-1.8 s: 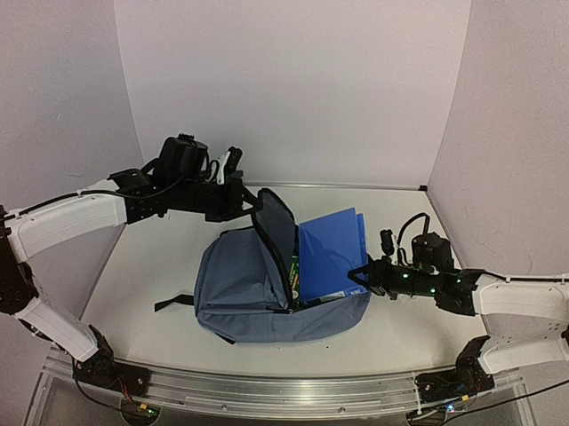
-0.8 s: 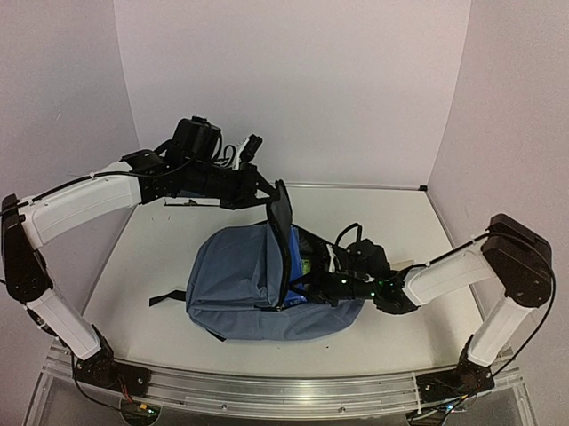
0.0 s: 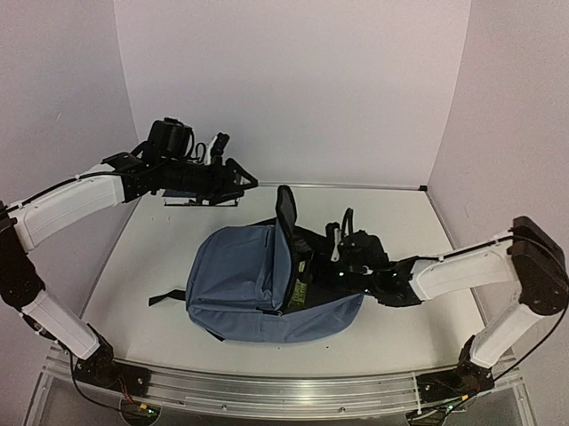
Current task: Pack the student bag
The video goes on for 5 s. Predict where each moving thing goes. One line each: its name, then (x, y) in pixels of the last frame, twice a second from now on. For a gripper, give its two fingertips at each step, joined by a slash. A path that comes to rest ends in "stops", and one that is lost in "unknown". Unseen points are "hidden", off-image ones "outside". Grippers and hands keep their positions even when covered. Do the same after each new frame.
dark teal Humor book: (205, 187) (205, 187) (205, 187) (205, 187) (205, 187) (204, 186) (200, 178) (213, 172) (253, 169) (278, 170) (337, 172)
left gripper: (244, 194)/(258, 183) (174, 208)/(189, 183) (184, 208)/(192, 188) (188, 206)/(193, 189) (192, 204)/(195, 190) (196, 202)/(197, 191) (191, 193)/(193, 183) (198, 187)/(202, 177) (227, 187)/(232, 175) (243, 200)/(251, 185) (278, 246)/(286, 234)
right gripper: (308, 266)/(311, 280) (318, 222)/(329, 246) (314, 217)/(324, 241) (303, 216)/(312, 238) (301, 216)/(309, 238) (301, 215)/(309, 237) (300, 210)/(309, 231) (299, 200)/(310, 222) (298, 183)/(313, 211) (305, 182)/(315, 199) (354, 183)/(358, 192)

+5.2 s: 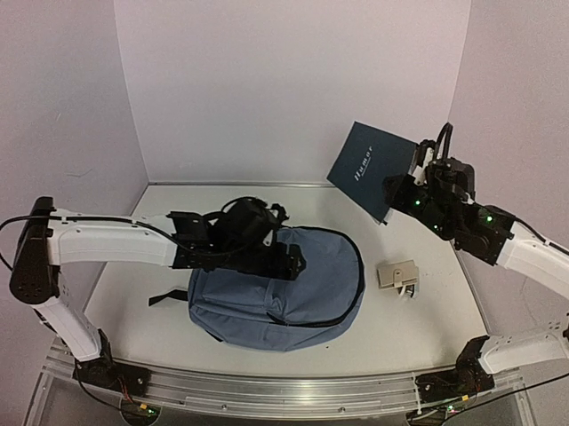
blue-gray backpack: (276, 286) (276, 286) (276, 286) (276, 286) (276, 285) (275, 282) (269, 277) (263, 277) (256, 277) (250, 279) (247, 280)
dark teal Humor book: (372, 172) (389, 187) (392, 189) (394, 188) (391, 193) (378, 208) (359, 230) (333, 249) (315, 263) (306, 266) (302, 266)
left gripper: (300, 271)/(306, 262) (349, 307)/(357, 288) (353, 311)/(366, 291) (346, 314)/(356, 299) (328, 301)/(334, 292) (293, 266)/(297, 262) (260, 247)/(263, 243) (254, 234)/(255, 231) (259, 222)/(260, 219) (275, 226)/(275, 222) (271, 231)/(272, 227)
right gripper: (383, 182)/(387, 190) (398, 196)/(401, 204) (401, 199)/(404, 207) (404, 198)/(407, 206) (402, 203)/(404, 211) (392, 215)/(395, 222) (381, 233)/(383, 240) (362, 251)/(364, 257) (345, 263)/(347, 268) (330, 264)/(333, 270) (324, 265)/(327, 270)

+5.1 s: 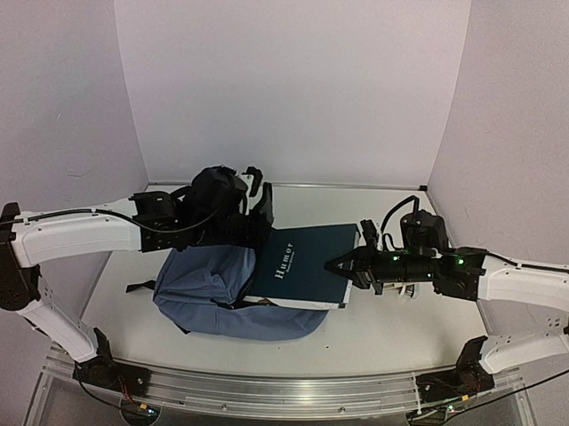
dark teal Humor book: (301, 266) (293, 267) (282, 256) (254, 258) (236, 259) hidden hidden hidden hidden hidden hidden
left gripper: (269, 233)/(269, 228) (255, 209)/(255, 205) (266, 209)/(266, 206) (273, 214)/(273, 211) (283, 223)/(280, 216) (288, 236)/(278, 218) (214, 235)/(210, 223) (146, 290)/(168, 268) (161, 298)/(171, 284) (168, 290)/(170, 285) (168, 278)/(169, 275)
right gripper: (324, 265)/(326, 271) (319, 266)/(322, 272) (302, 257)/(305, 262) (273, 258)/(276, 264) (273, 251)/(277, 257) (317, 230)/(324, 237) (290, 245)/(299, 251) (218, 311)/(231, 322) (214, 316)/(224, 323) (228, 326)/(232, 330) (241, 333)/(244, 335)

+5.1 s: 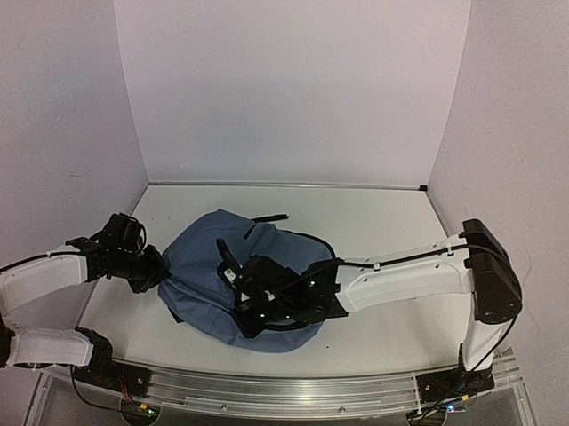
blue-gray backpack: (246, 280) (249, 264) (250, 262) (251, 261) (248, 260) (234, 254) (230, 251) (228, 248) (228, 249) (232, 252) (239, 262)
left gripper: (168, 276)/(169, 272) (181, 233)/(182, 230) (187, 264)/(200, 253) (196, 290)/(215, 274) (209, 287)/(211, 282) (184, 269)/(184, 266) (200, 238)/(194, 232) (231, 251)/(232, 244) (265, 297)/(278, 288) (278, 300)/(286, 292) (287, 303)/(291, 299)
right gripper: (244, 335)/(247, 336) (258, 340)/(261, 342) (250, 334)/(253, 336) (244, 330)/(248, 332) (251, 324)/(254, 326) (277, 299)/(280, 302) (287, 281)/(288, 283) (292, 268)/(293, 270) (295, 264)/(295, 267) (306, 255)/(307, 257) (301, 233)/(302, 236)

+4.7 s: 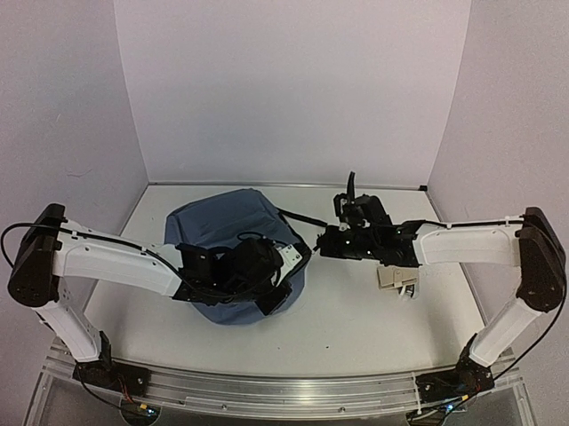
blue-gray backpack: (235, 256) (240, 266) (236, 271) (240, 274) (264, 275) (288, 276) (306, 276) stops
left gripper: (284, 302)/(287, 297) (289, 304)/(293, 300) (287, 289)/(290, 283) (275, 257)/(279, 249) (265, 269)/(268, 262) (255, 281)/(258, 276) (249, 285)/(252, 280) (253, 265)/(262, 259) (258, 247)/(271, 240) (267, 250)/(272, 246) (264, 251)/(266, 248)
right gripper: (316, 246)/(317, 248) (290, 229)/(291, 231) (280, 224)/(284, 229) (292, 209)/(302, 220) (293, 205)/(301, 215) (294, 202)/(300, 210) (293, 203)/(297, 211) (286, 220)/(290, 231) (279, 236)/(283, 250) (279, 245)/(281, 251) (296, 248)/(298, 252)

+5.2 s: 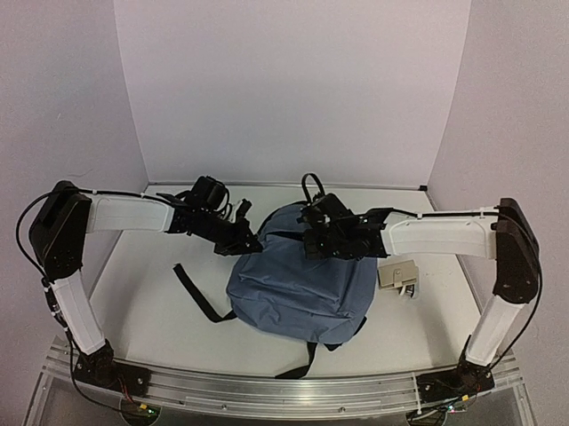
blue-gray backpack: (303, 273) (290, 271) (286, 271) (290, 270) (289, 275) (279, 284) stops
left gripper: (261, 251)/(263, 248) (237, 244)/(247, 238) (215, 258)/(231, 248) (211, 283)/(227, 271) (218, 259)/(227, 250) (219, 220)/(228, 213) (254, 232)/(262, 224) (283, 254)/(289, 240) (287, 251)/(291, 243) (279, 250)/(283, 247) (269, 251)/(273, 248)
right gripper: (305, 248)/(307, 252) (316, 250)/(319, 254) (305, 242)/(311, 252) (290, 237)/(298, 248) (294, 250)/(297, 254) (290, 260)/(292, 263) (293, 260)/(295, 263) (293, 259)/(295, 262) (295, 258)/(296, 261) stops

